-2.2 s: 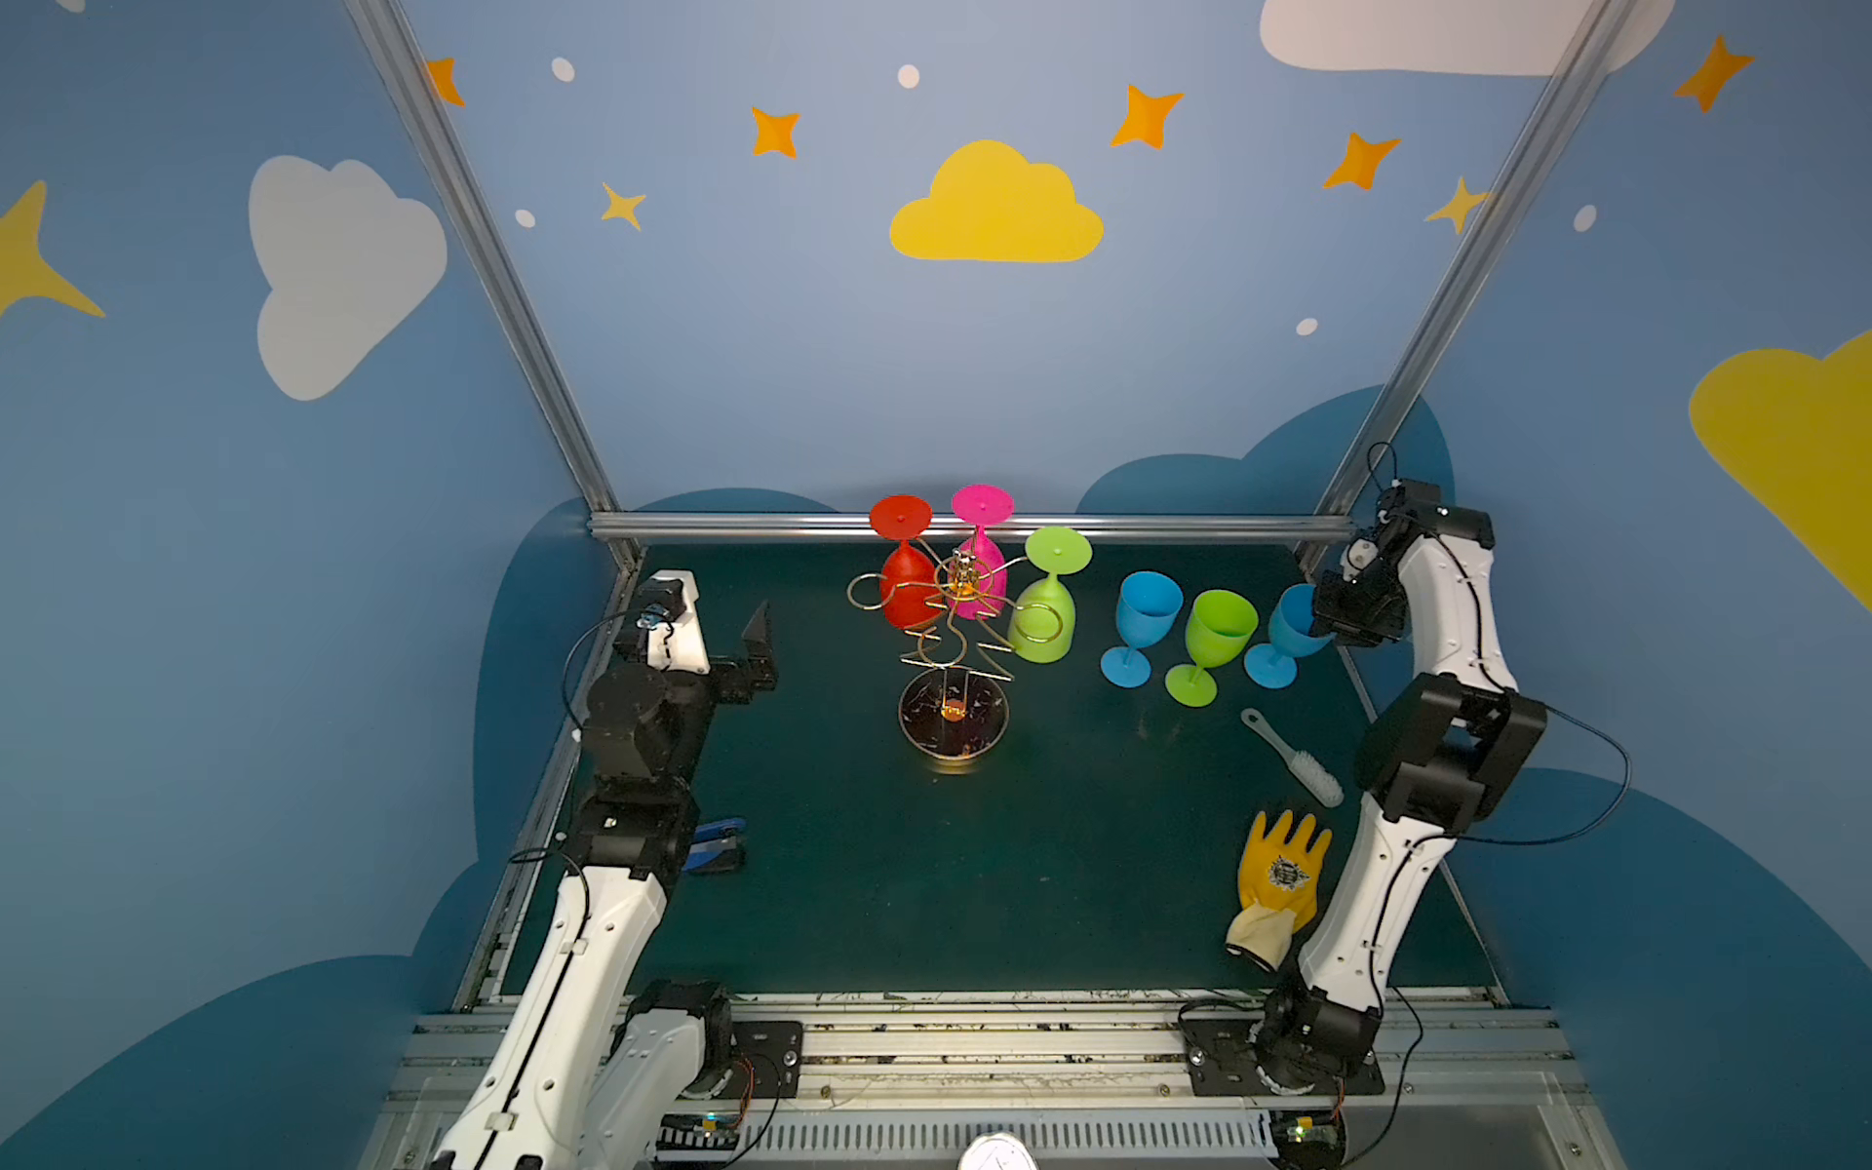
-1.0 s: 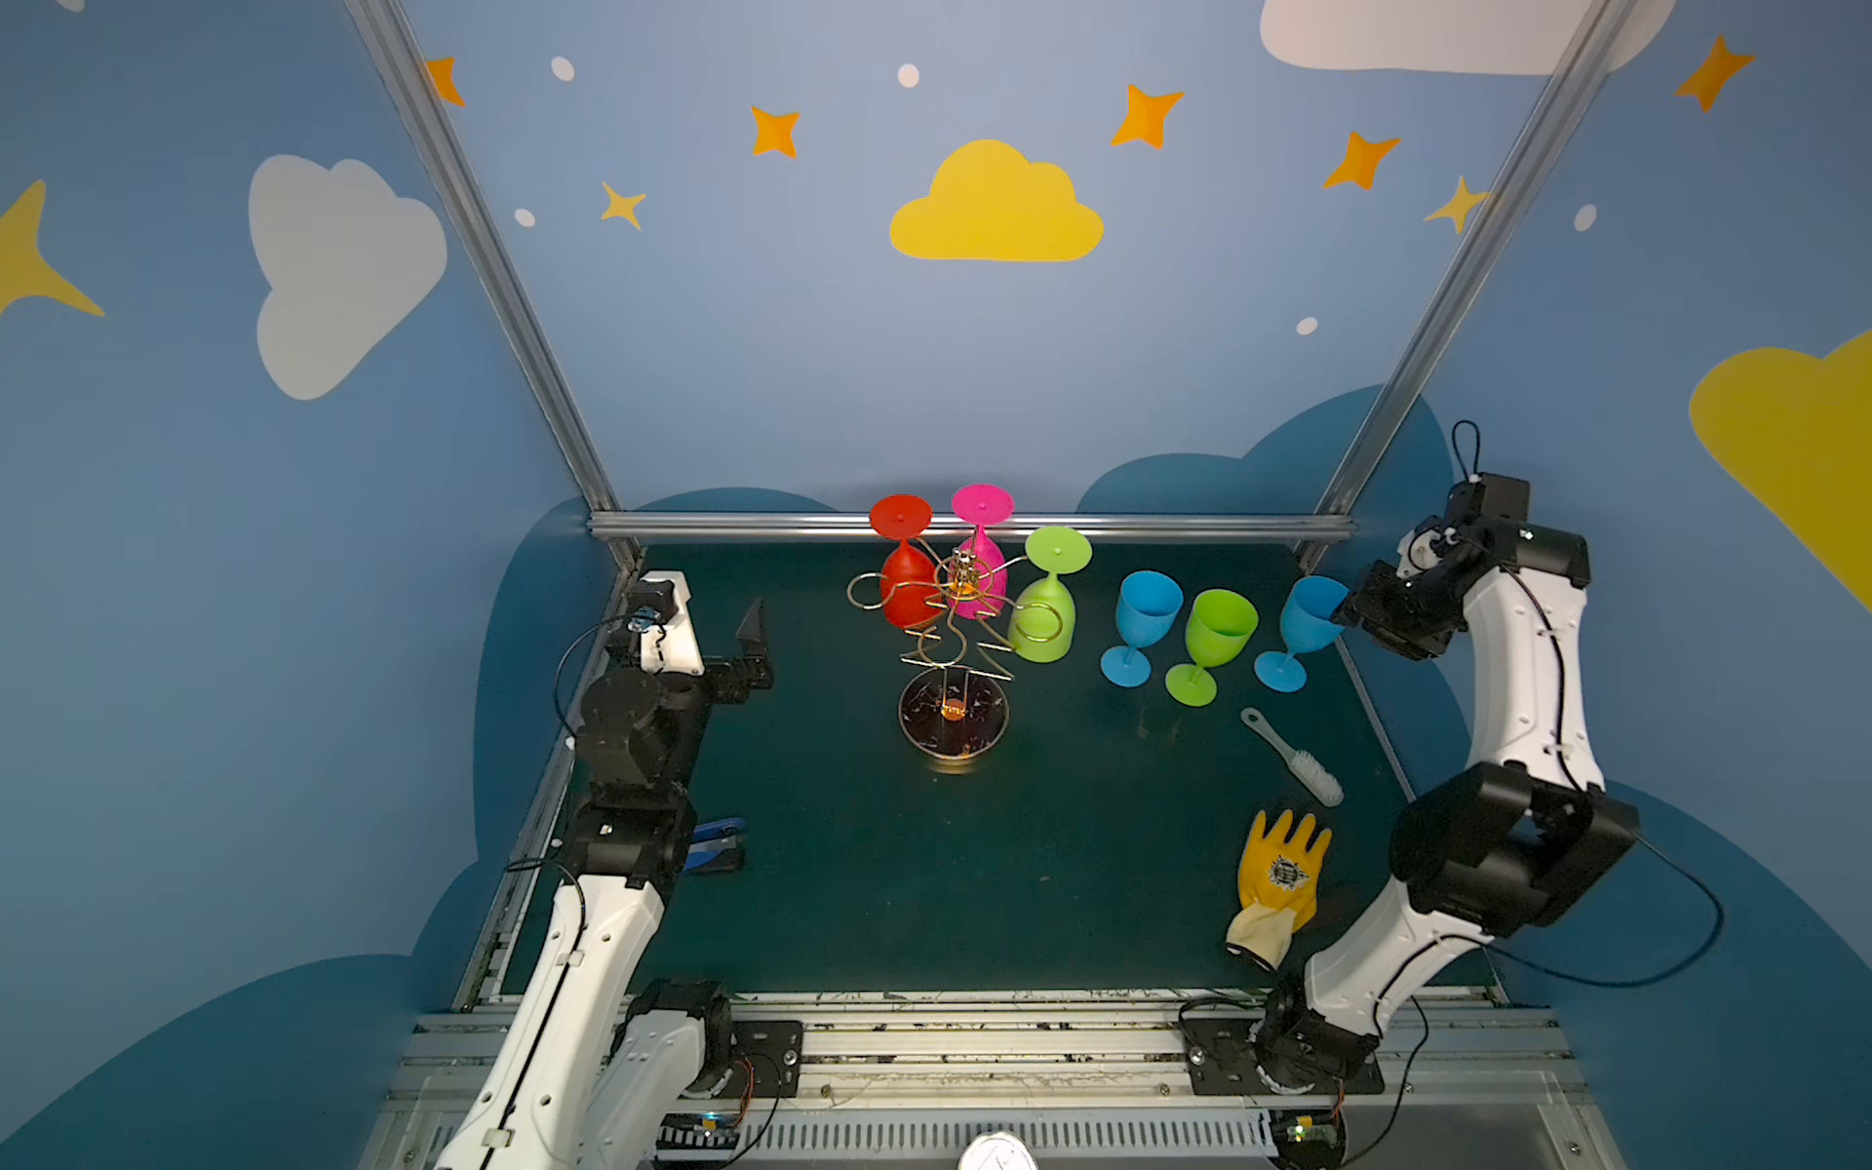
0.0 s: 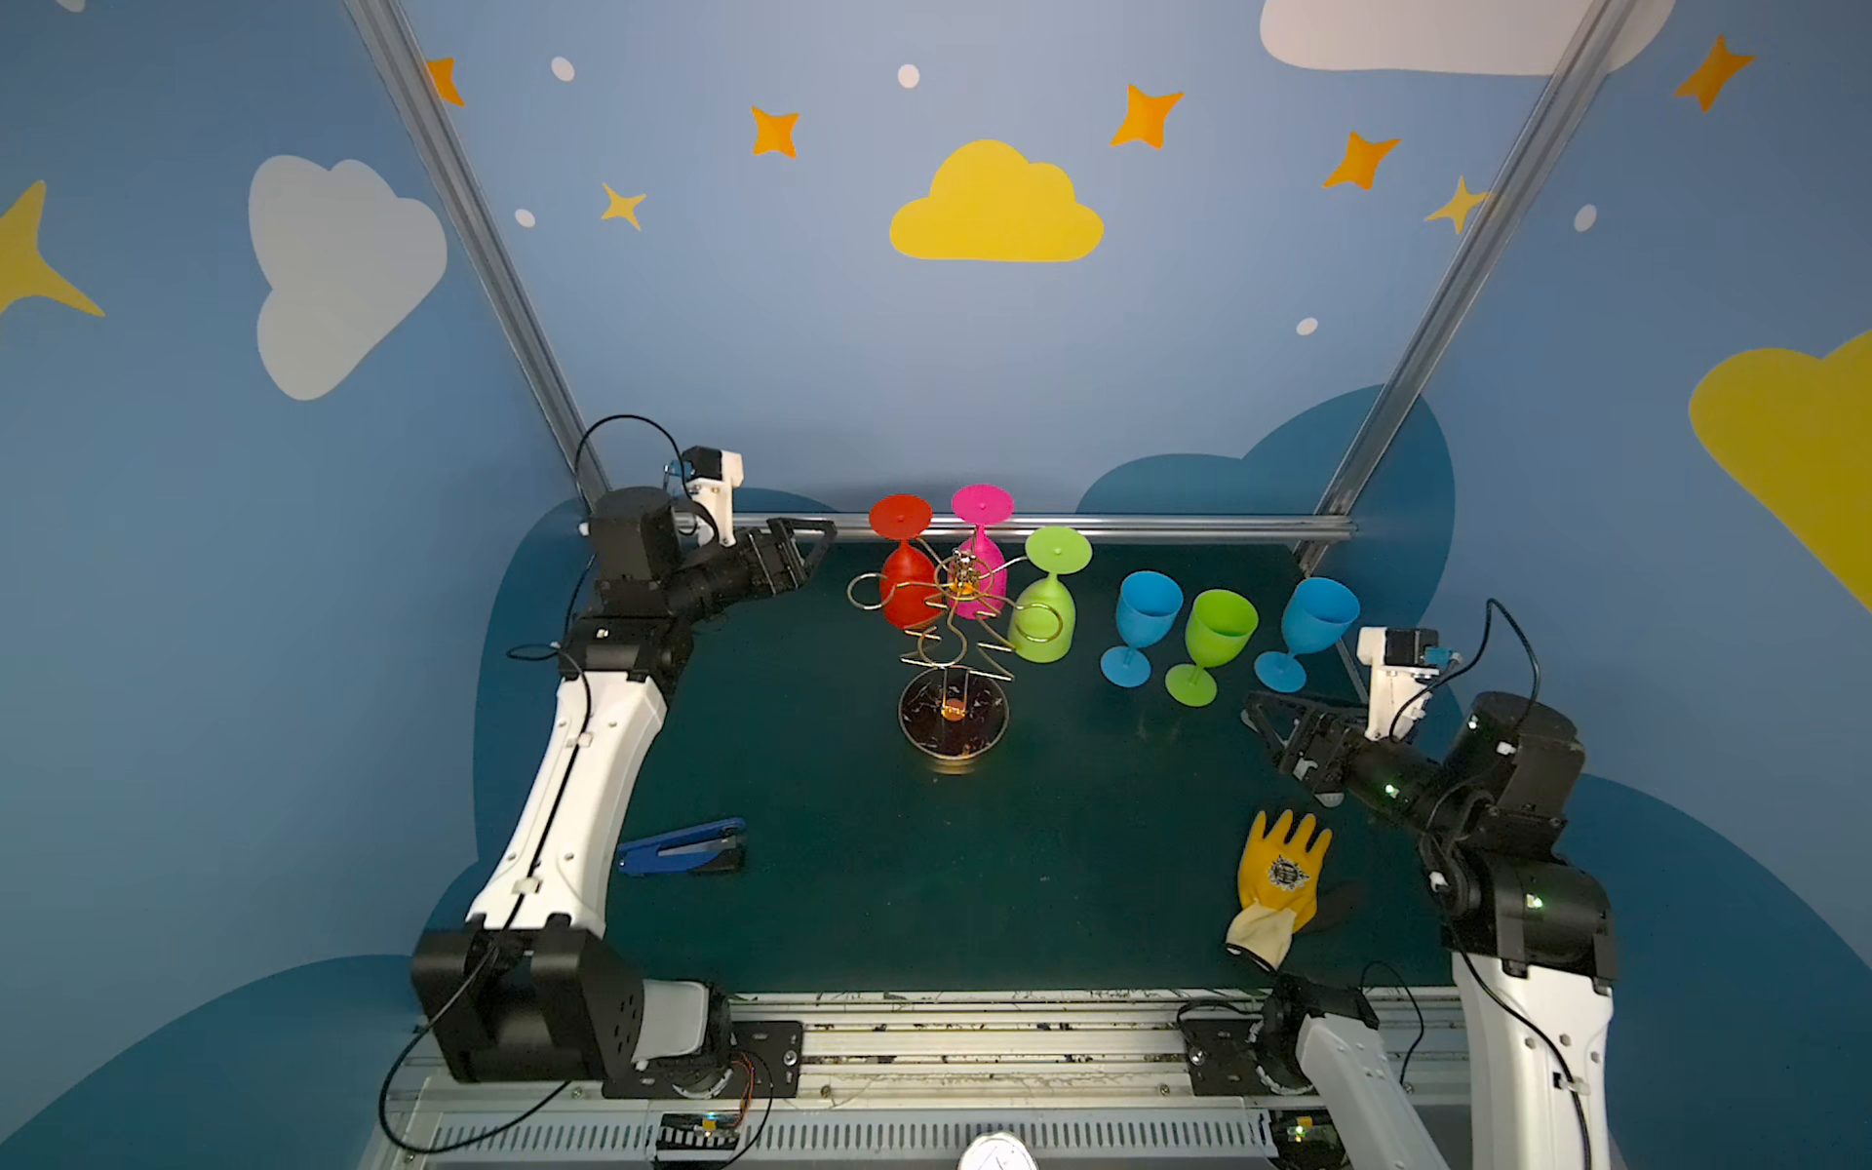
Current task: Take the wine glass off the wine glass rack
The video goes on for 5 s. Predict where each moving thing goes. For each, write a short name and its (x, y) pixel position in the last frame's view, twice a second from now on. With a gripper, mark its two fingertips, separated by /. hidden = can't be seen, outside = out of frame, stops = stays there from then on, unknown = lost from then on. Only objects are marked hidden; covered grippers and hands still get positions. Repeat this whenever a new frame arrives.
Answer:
left gripper: (834, 521)/(828, 538) (858, 516)/(855, 528) (889, 512)/(886, 522) (892, 512)/(891, 519) (888, 511)/(888, 517) (885, 507)/(885, 513) (881, 503)/(881, 509) (881, 501)/(881, 507) (897, 505)/(897, 511) (908, 506)/(908, 512) (898, 491)/(898, 497)

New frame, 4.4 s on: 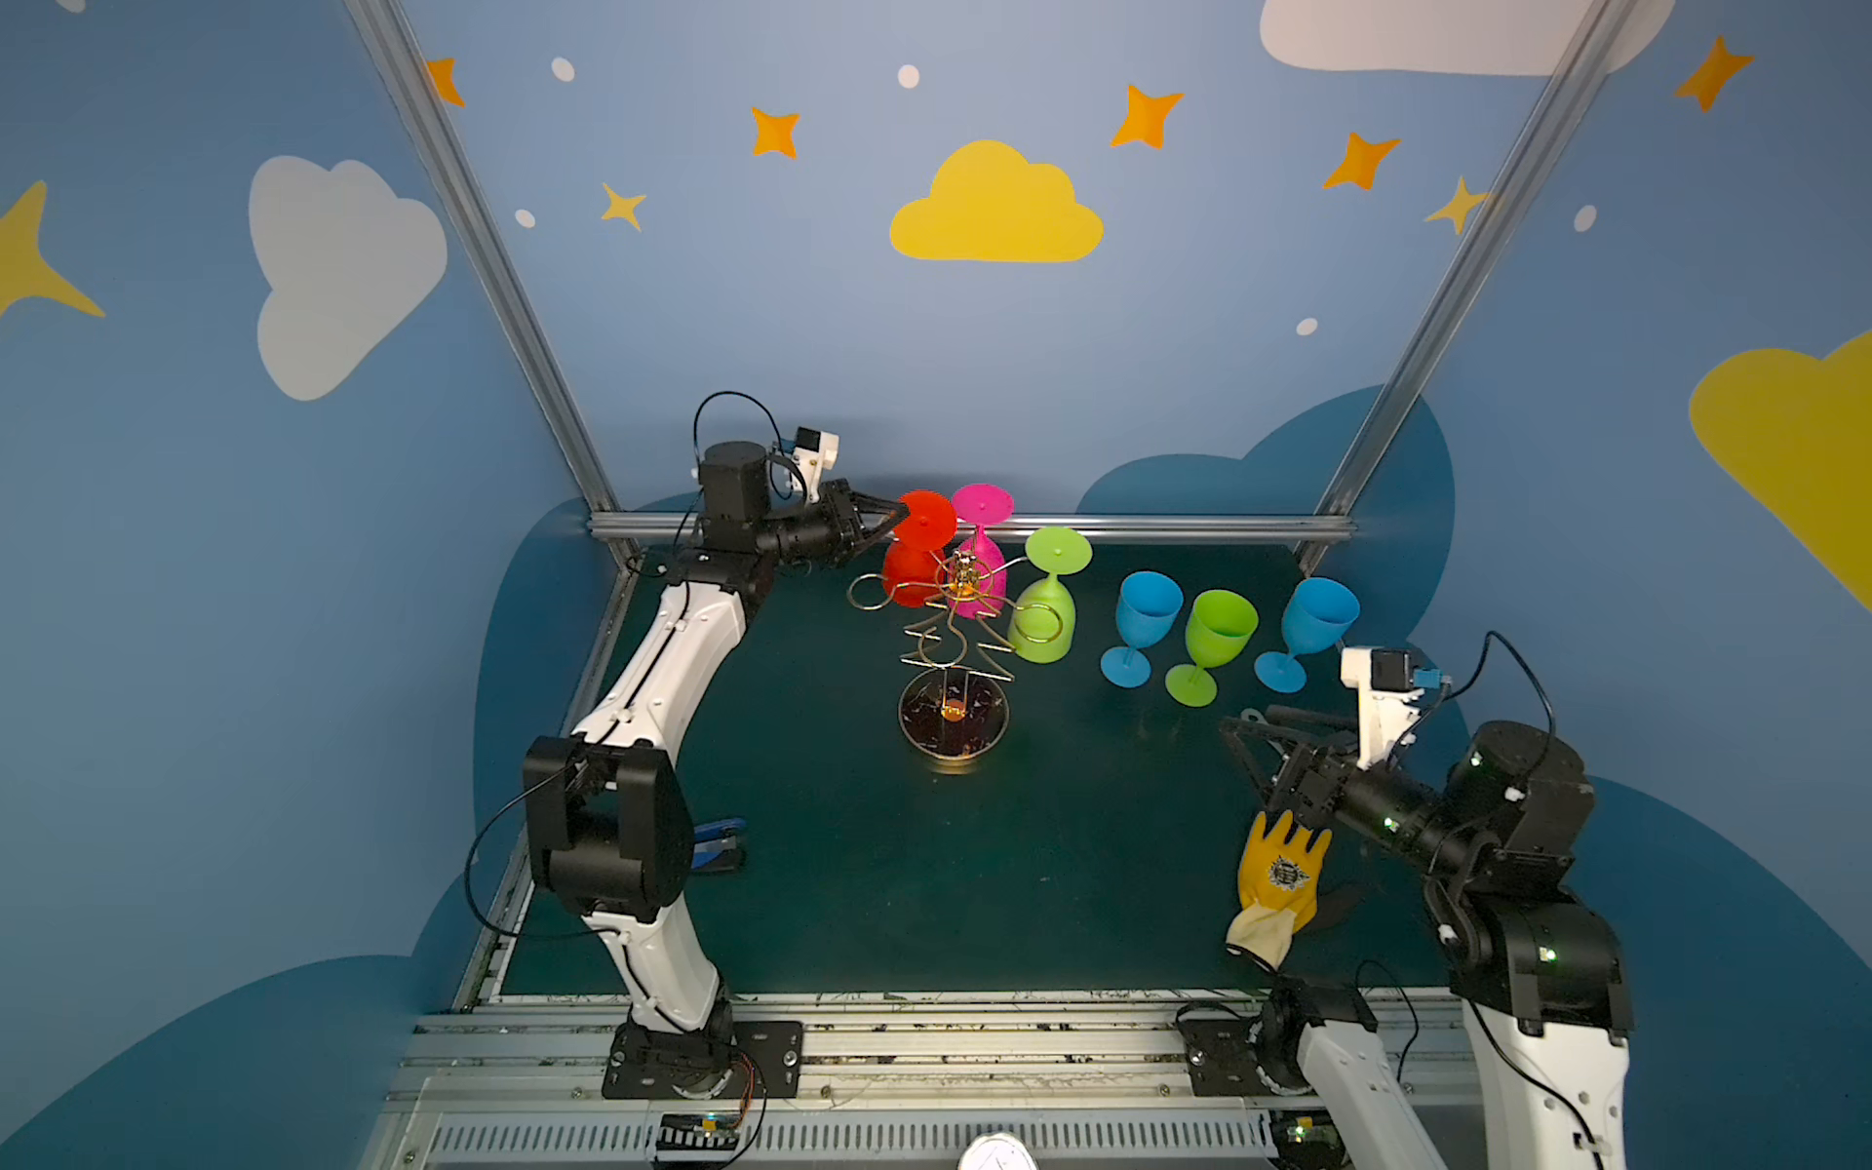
red plastic wine glass: (918, 550) (909, 537) (900, 523) (832, 481) (804, 448) (837, 463) (918, 508) (952, 541) (956, 543) (989, 546) (1064, 589)
left gripper: (910, 509)/(910, 515) (900, 494)/(900, 500) (891, 480)/(891, 486) (810, 442)/(810, 448) (766, 409)/(766, 418) (793, 429)/(793, 435) (872, 467)/(872, 476) (907, 500)/(907, 509) (911, 500)/(911, 509) (913, 494)/(915, 515) (899, 517)/(927, 543)
right gripper: (1240, 708)/(1220, 722) (1240, 709)/(1220, 725) (1240, 711)/(1220, 728) (1261, 687)/(1227, 705) (1208, 644)/(1168, 680) (1089, 598)/(1042, 658) (1016, 543)/(965, 618) (986, 528)/(930, 597) (988, 534)/(930, 599) (1014, 544)/(959, 604) (1081, 605)/(1035, 643)

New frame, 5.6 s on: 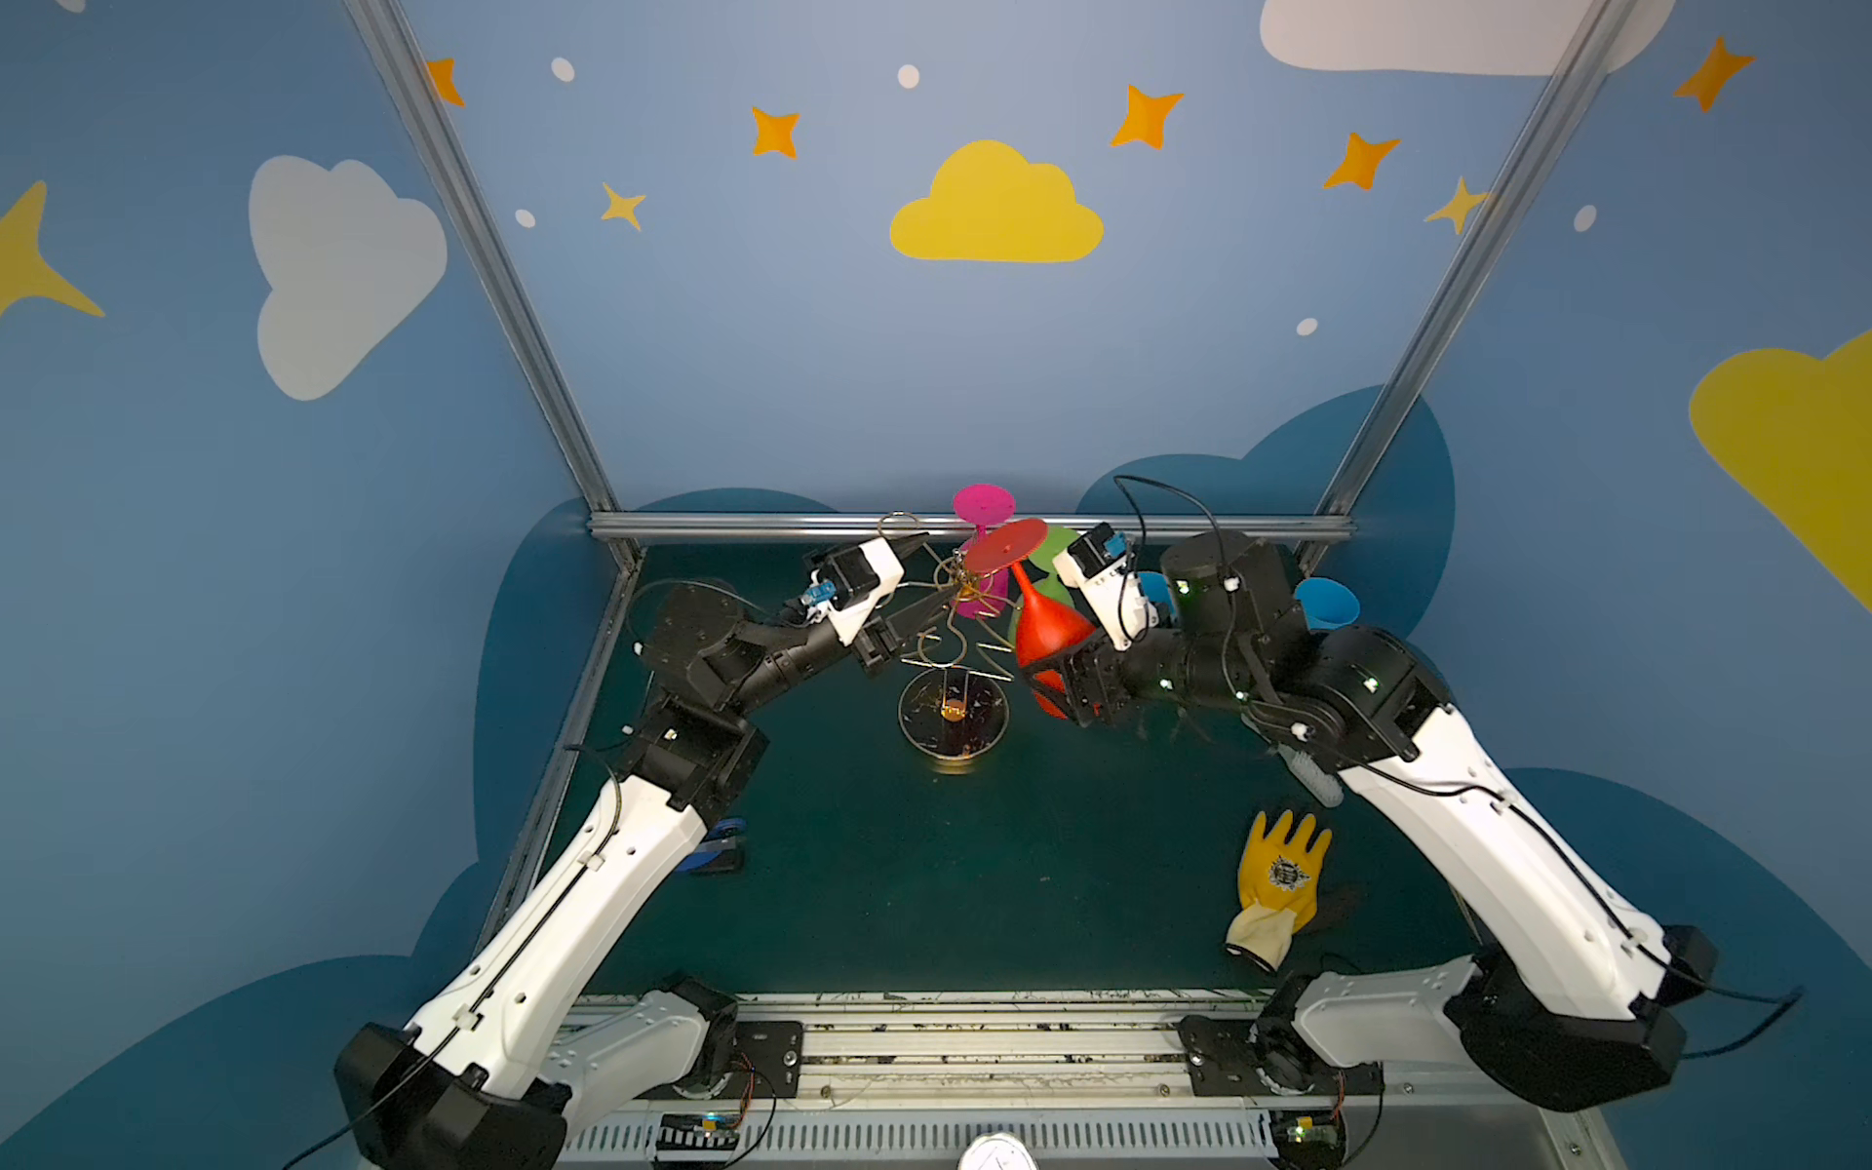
red plastic wine glass: (1044, 626) (994, 646) (1003, 646) (994, 614) (1000, 614) (1023, 610) (1140, 617) (1242, 719) (1181, 715) (1147, 702) (1140, 694)
left gripper: (924, 538)/(962, 585) (939, 562)/(974, 573) (942, 553)/(951, 562) (898, 541)/(907, 550) (901, 541)/(911, 550) (898, 544)/(909, 556) (862, 557)/(870, 583) (762, 565)/(770, 588) (756, 583)/(760, 602) stops
right gripper: (1068, 643)/(1021, 673) (1021, 661)/(977, 693) (1030, 649)/(983, 687) (1114, 629)/(1076, 664) (1094, 624)/(1067, 650) (1094, 620)/(1082, 639) (1215, 641)/(1204, 658) (1306, 732)/(1300, 744) (1226, 704)/(1220, 720) (1179, 682)/(1179, 699) (1163, 670)/(1164, 686)

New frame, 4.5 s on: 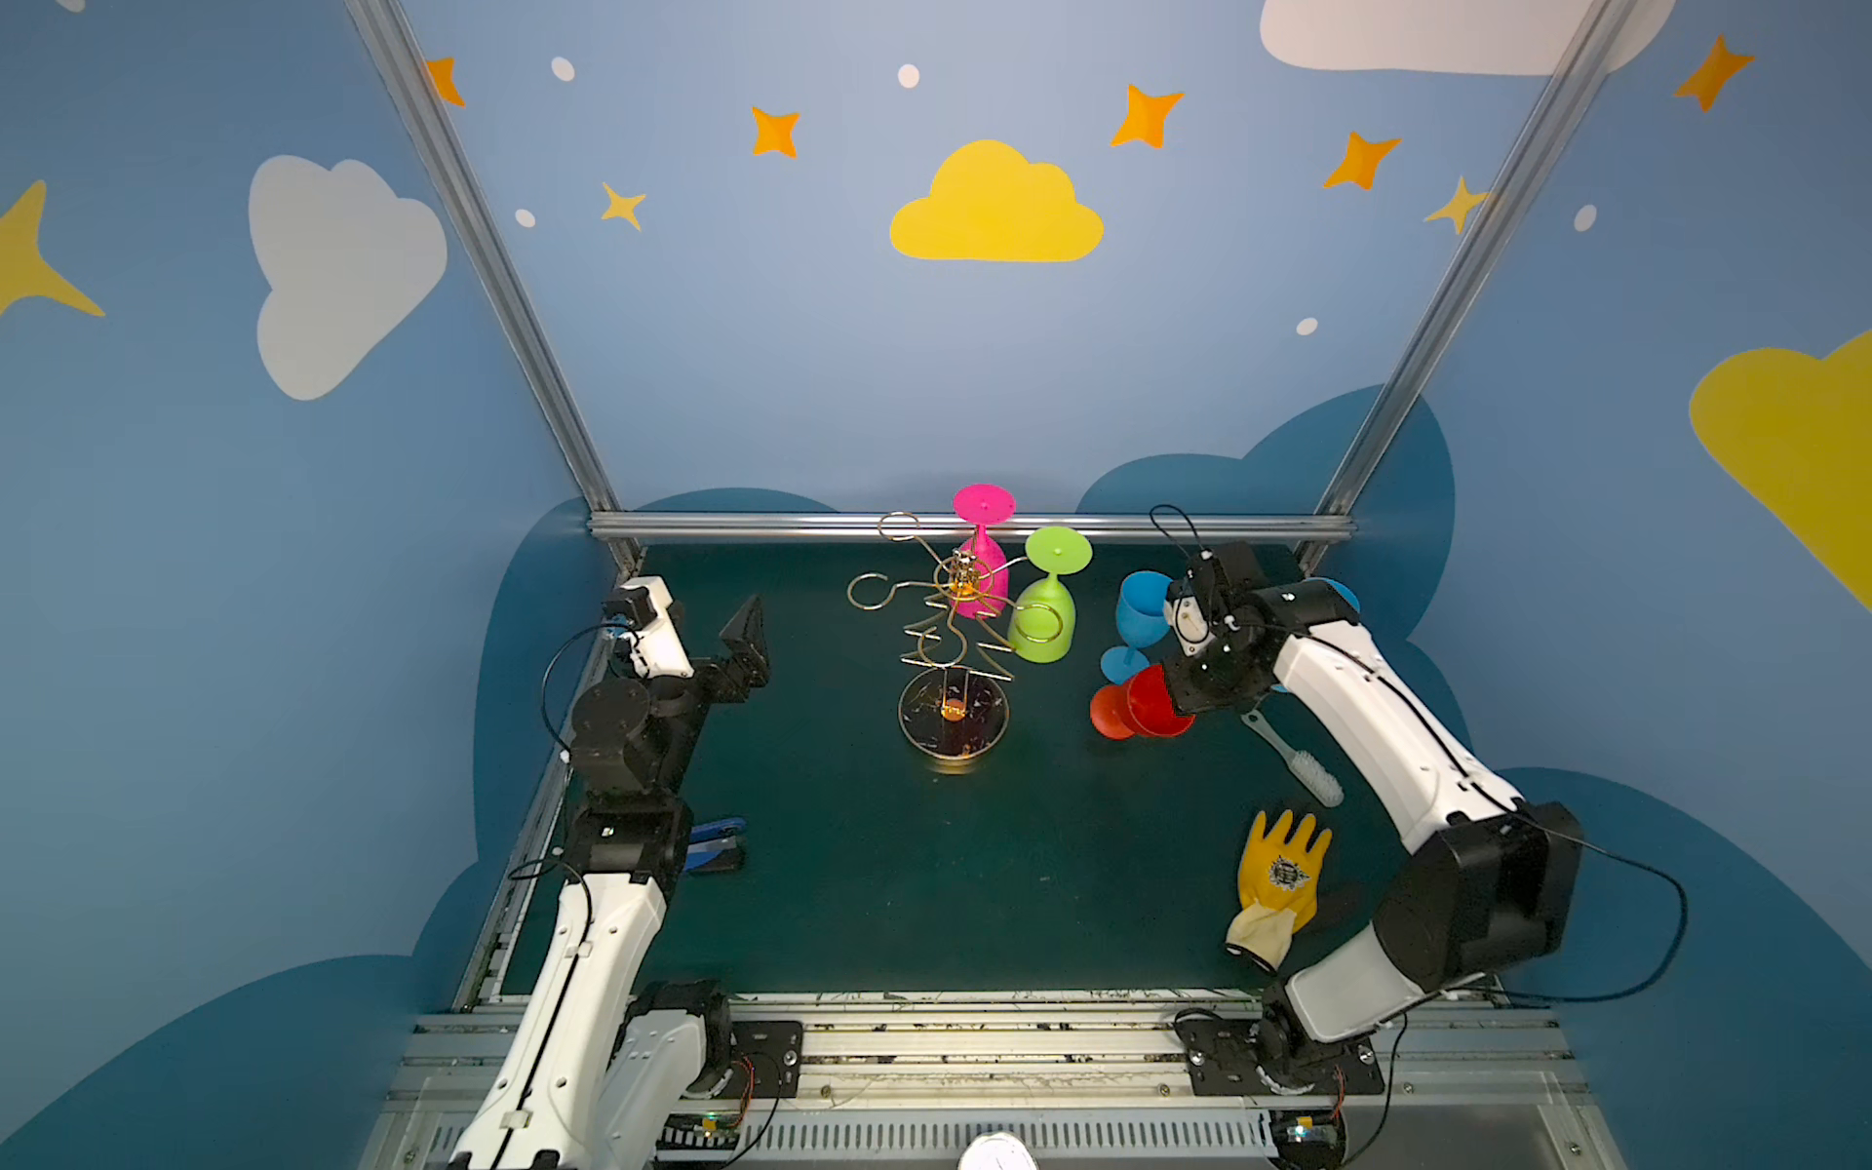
left gripper: (758, 594)/(758, 608) (758, 595)/(758, 608) (757, 597)/(757, 608) (754, 598)/(754, 610) (755, 604)/(754, 616) (768, 611)/(766, 623) (786, 617)/(783, 631) stops
right gripper: (1179, 682)/(1179, 699) (1163, 670)/(1164, 686) (1152, 655)/(1155, 673) (1168, 634)/(1168, 660) (1191, 630)/(1183, 648) (1177, 580)/(1174, 597) (1168, 565)/(1165, 580) (1117, 553)/(1116, 569) (1074, 548)/(1074, 562) (1064, 545)/(1064, 553) (1073, 537)/(1073, 543)

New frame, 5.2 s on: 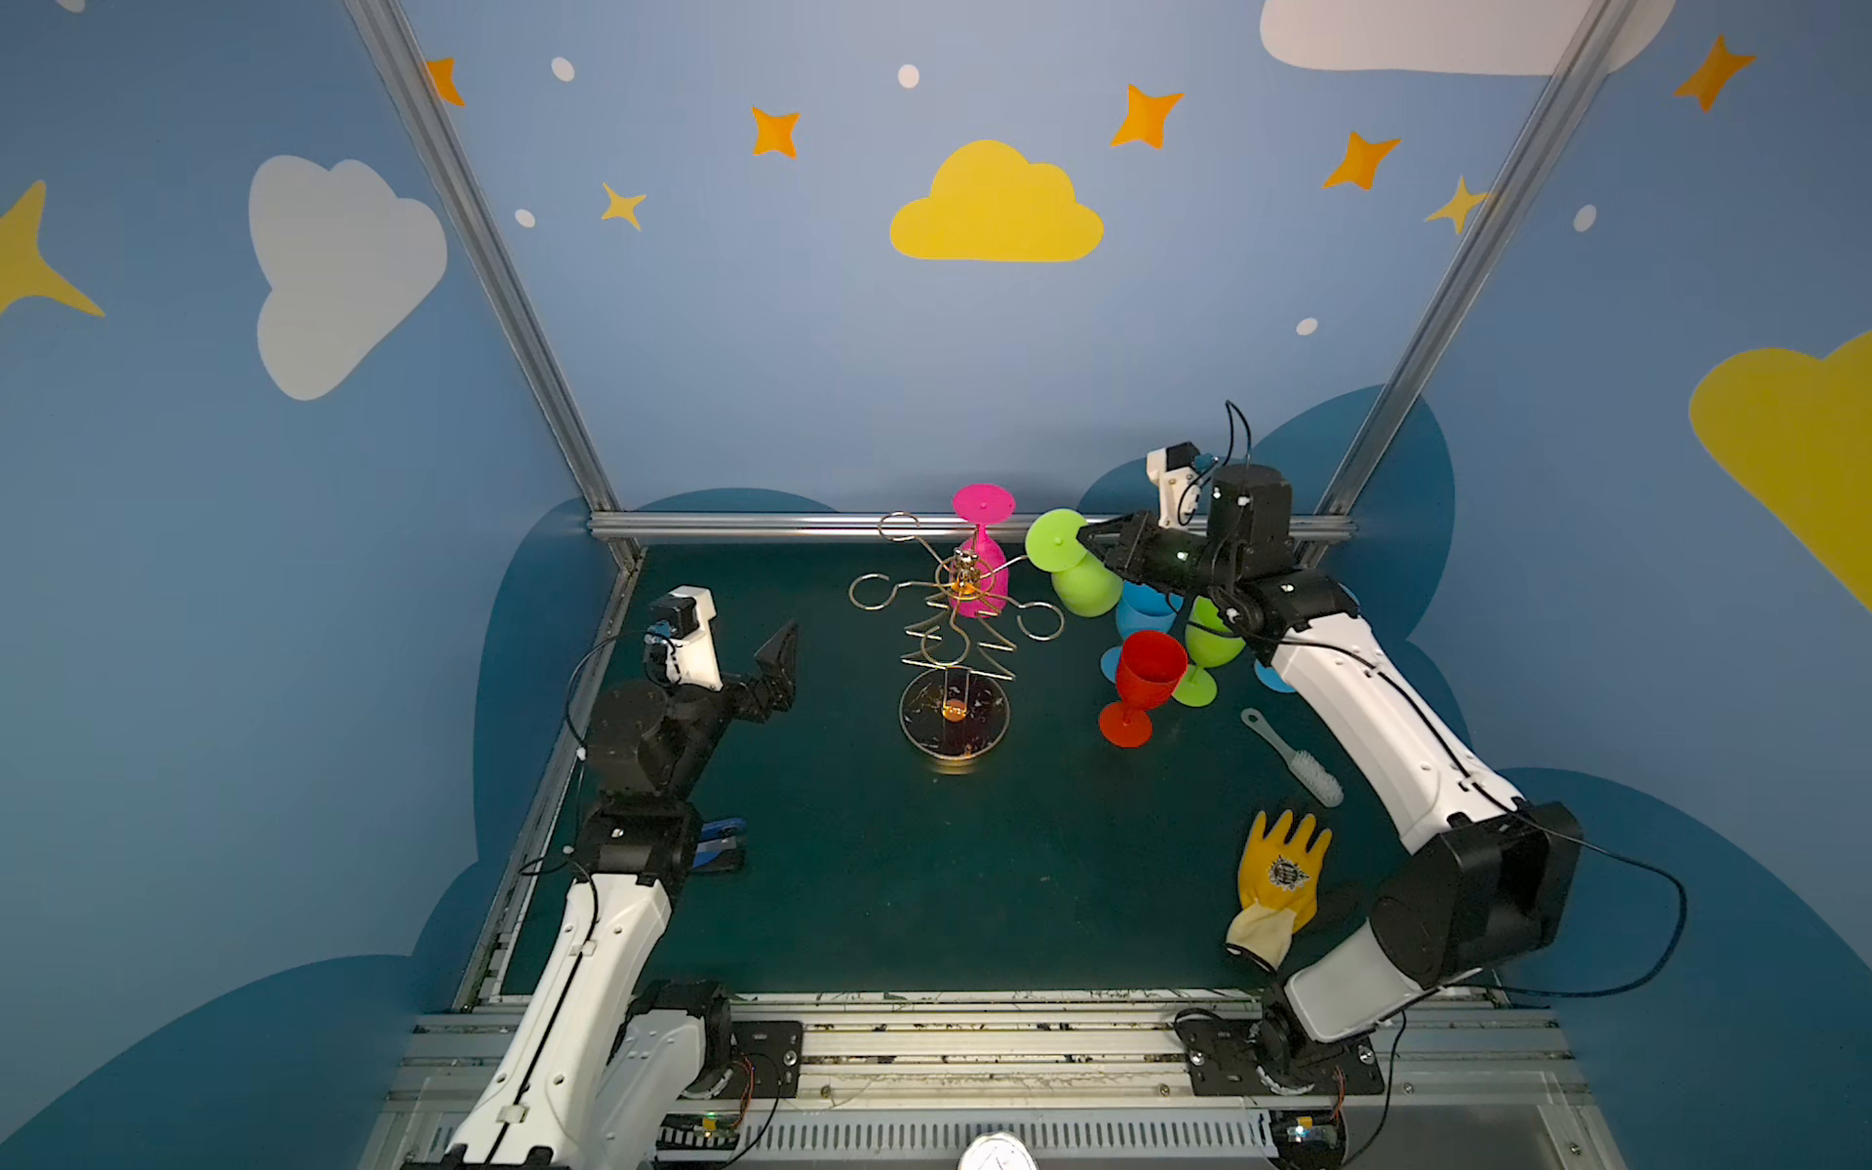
green plastic wine glass: (1076, 565) (1062, 567) (1050, 584) (1038, 600) (1074, 587) (1109, 573) (1122, 561) (1062, 575) (1028, 586) (1006, 583) (988, 575)
left gripper: (799, 617)/(793, 632) (799, 617)/(796, 632) (799, 617)/(796, 632) (799, 617)/(796, 632) (792, 612)/(792, 629) (793, 600)/(803, 618) (850, 570)/(886, 590) (959, 587)/(982, 612) (1002, 601)/(1008, 617) (998, 585)/(998, 593) (979, 555)/(979, 561)
right gripper: (1076, 529)/(1076, 535) (1068, 529)/(1068, 535) (1057, 547)/(1057, 553) (1047, 565)/(1047, 570) (1086, 555)/(1086, 562) (1126, 548)/(1126, 556) (1147, 556)/(1147, 565) (1088, 580)/(1088, 589) (1051, 593)/(1051, 602) (1086, 585)/(1069, 617) (1138, 569)/(1094, 637)

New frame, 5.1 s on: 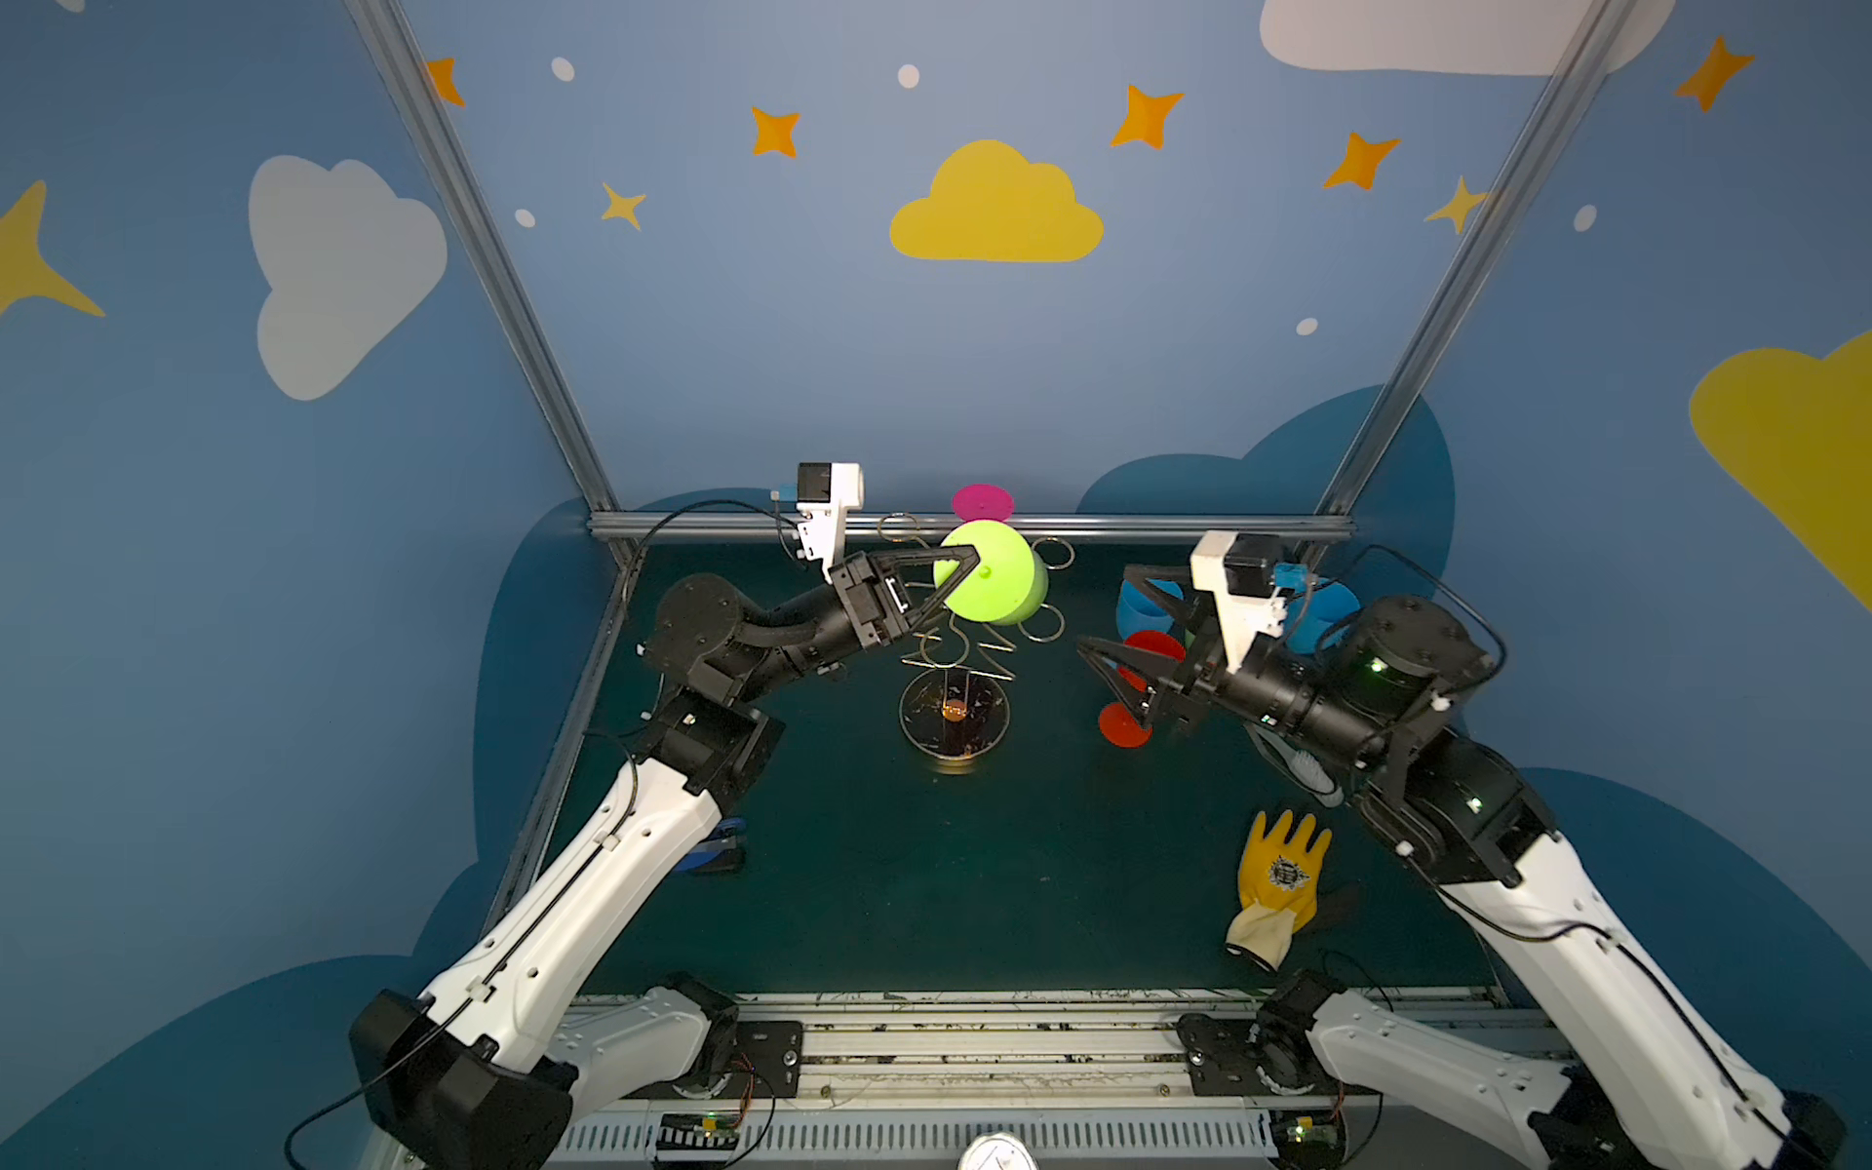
green plastic wine glass: (992, 573) (998, 576) (1005, 580) (1033, 585) (1086, 590) (1092, 626) (1068, 642) (1054, 649) (1045, 652) (1046, 652) (1067, 630)
left gripper: (977, 550)/(977, 556) (977, 547)/(977, 553) (979, 547)/(980, 553) (966, 541)/(980, 553) (955, 540)/(982, 562) (956, 556)/(993, 595) (969, 571)/(1010, 602) (977, 573)/(1008, 595) (985, 573)/(1001, 586) (979, 567)/(988, 576) (964, 579)/(973, 588)
right gripper: (1126, 567)/(1079, 643) (1068, 550)/(1021, 639) (1040, 551)/(981, 624) (1062, 569)/(1007, 631) (1105, 597)/(1057, 635) (1114, 628)/(1068, 663) (1092, 642)/(1042, 675) (1075, 649)/(1028, 683) (1068, 652)/(1019, 687) (1073, 644)/(1026, 674) (1142, 614)/(1095, 640)

